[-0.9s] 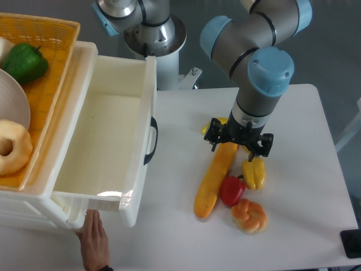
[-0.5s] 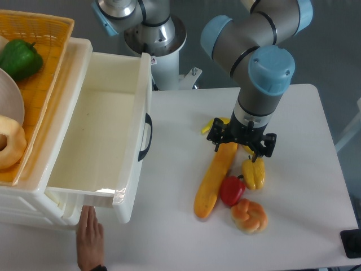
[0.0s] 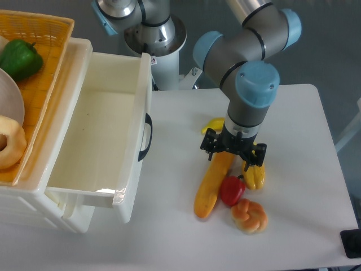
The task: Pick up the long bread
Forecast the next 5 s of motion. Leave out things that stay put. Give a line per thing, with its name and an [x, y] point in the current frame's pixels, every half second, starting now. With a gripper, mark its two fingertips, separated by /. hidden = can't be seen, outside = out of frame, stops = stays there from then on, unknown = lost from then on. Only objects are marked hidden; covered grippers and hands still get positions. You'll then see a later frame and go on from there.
gripper: [244, 168]/[212, 158] [233, 178]/[202, 167] [227, 192]/[198, 181] [228, 203]/[199, 191] [225, 202]/[197, 190] [225, 180]/[196, 168] [223, 166]/[198, 153] [230, 163]/[206, 148] [231, 167]/[207, 151] stops

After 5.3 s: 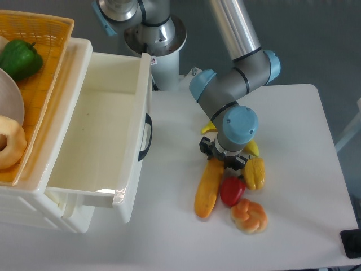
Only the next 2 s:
gripper: [226, 166]/[210, 157] [219, 163]/[219, 163] [224, 165]/[224, 165] [224, 159]/[224, 159] [210, 161]/[210, 161]

